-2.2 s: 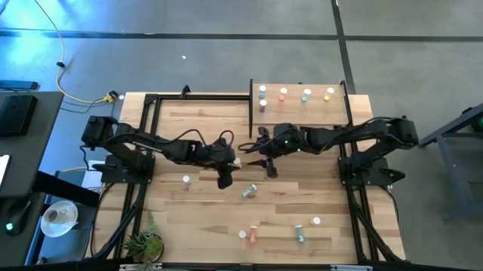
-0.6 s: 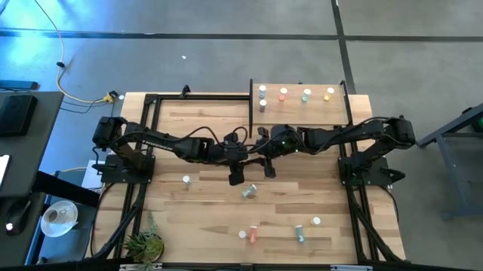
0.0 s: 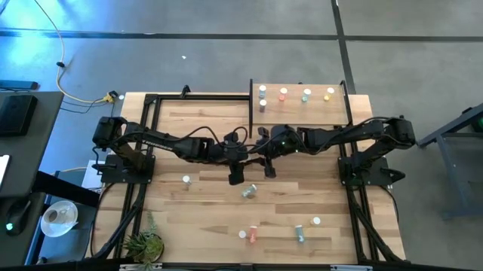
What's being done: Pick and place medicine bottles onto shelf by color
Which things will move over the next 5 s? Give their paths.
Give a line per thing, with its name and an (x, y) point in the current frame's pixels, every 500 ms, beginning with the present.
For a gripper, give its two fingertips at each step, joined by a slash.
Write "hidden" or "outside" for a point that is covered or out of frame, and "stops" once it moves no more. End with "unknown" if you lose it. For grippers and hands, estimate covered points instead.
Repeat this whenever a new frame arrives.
yellow bottle with white cap: hidden (263, 141) (277, 128) (299, 114) (316, 110) (328, 109) stops
robot's left gripper: (250, 156)/(251, 163) (249, 155)/(250, 163) (246, 149)/(247, 158) (240, 147)/(242, 155) stops
robot's right gripper: (247, 161)/(246, 156) (254, 149)/(254, 143) (271, 126)/(273, 120) (293, 112)/(296, 107) (315, 103)/(320, 101) (328, 103)/(333, 102) (332, 104)/(338, 104) (329, 103)/(334, 103) stops

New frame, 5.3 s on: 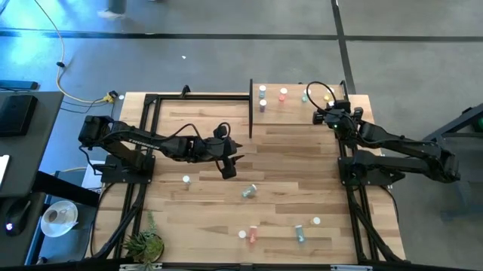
robot's left gripper: (242, 147)/(244, 155) (242, 147)/(244, 155) (241, 147)/(243, 156) (240, 148)/(242, 157) (234, 163)/(235, 172) (221, 174)/(222, 182) (205, 184)/(207, 192) (187, 188)/(191, 195) (182, 190)/(188, 195) (183, 186)/(189, 190) (185, 181)/(192, 184)
robot's right gripper: (327, 104)/(332, 104) (326, 105)/(333, 104) (326, 103)/(336, 102) (320, 99)/(330, 97) (303, 115)/(310, 110) (293, 134)/(298, 127) (284, 141)/(289, 133) (280, 141)/(284, 132) stops

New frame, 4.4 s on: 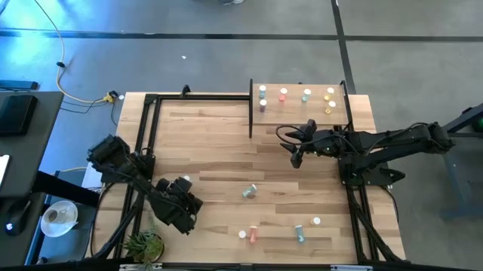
green bottle with white cap: (186, 181) hidden hidden hidden hidden hidden hidden hidden hidden (235, 165) (236, 164)
robot's left gripper: (182, 187)/(189, 191) (185, 181)/(192, 185) (186, 177)/(193, 181) (185, 175)/(192, 177) (187, 176)/(191, 178) (196, 179)/(199, 182) (220, 186)/(221, 190) (228, 177)/(229, 181) (236, 169)/(236, 173) (239, 164)/(239, 169) (242, 162)/(242, 166)
robot's right gripper: (280, 143)/(285, 135) (280, 144)/(284, 135) (280, 144)/(285, 136) (280, 144)/(285, 136) (280, 144)/(285, 136) (280, 144)/(284, 136) (279, 148)/(283, 139) (271, 156)/(273, 147) (257, 164)/(256, 153) (240, 165)/(240, 154) (234, 166)/(233, 155)

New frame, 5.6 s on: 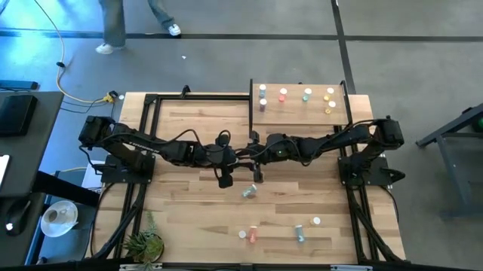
green bottle with white cap: (237, 163) (237, 163) (238, 162) (244, 154) (251, 145) (256, 142) stops
robot's left gripper: (243, 159)/(243, 164) (243, 159)/(243, 164) (243, 157)/(244, 165) (243, 156)/(244, 166) (251, 146)/(253, 156) (255, 140)/(257, 151) (256, 136)/(257, 145) (257, 138)/(257, 143) (255, 138)/(256, 143) (254, 142)/(254, 146) (252, 143)/(253, 148)
robot's right gripper: (234, 165)/(234, 158) (234, 164)/(234, 158) (236, 164)/(236, 158) (240, 157)/(240, 152) (253, 145)/(253, 139) (255, 143)/(255, 137) (255, 142)/(255, 136) (255, 142)/(255, 136) (259, 144)/(260, 131) (267, 134)/(267, 121) (256, 147)/(255, 135)

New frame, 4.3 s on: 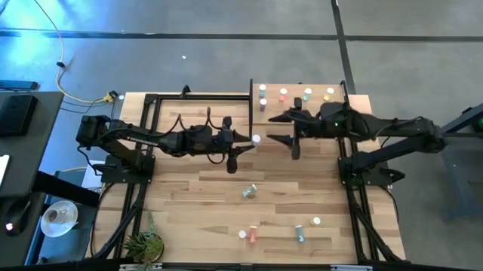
green bottle with white cap: (256, 142) (256, 142) (255, 142) (255, 142) (256, 138) (269, 123) (296, 102) (309, 99) hidden hidden hidden
robot's right gripper: (267, 135)/(268, 121) (260, 144)/(259, 131) (254, 148)/(252, 136) (253, 145)/(253, 138) (253, 144)/(253, 139) (267, 124)/(268, 118) (297, 101)/(300, 96) (309, 100)/(314, 96) (307, 104)/(311, 101) stops

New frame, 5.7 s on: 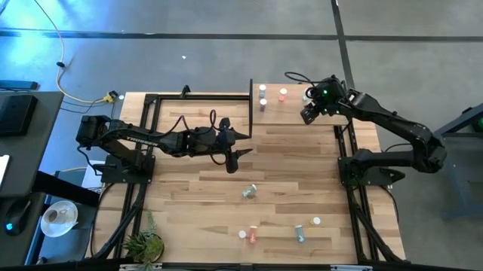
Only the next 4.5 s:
robot's left gripper: (250, 138)/(253, 149) (250, 138)/(253, 149) (248, 141)/(251, 151) (244, 153)/(245, 163) (231, 181)/(231, 192) (227, 202)/(225, 214) (235, 219)/(232, 230) (239, 227)/(236, 237) (244, 231)/(240, 242) (246, 233)/(242, 242)
robot's right gripper: (305, 107)/(311, 103) (304, 103)/(310, 98) (301, 115)/(305, 109) (299, 142)/(303, 135) (291, 153)/(295, 146) (277, 170)/(280, 161) (274, 171)/(276, 162) stops

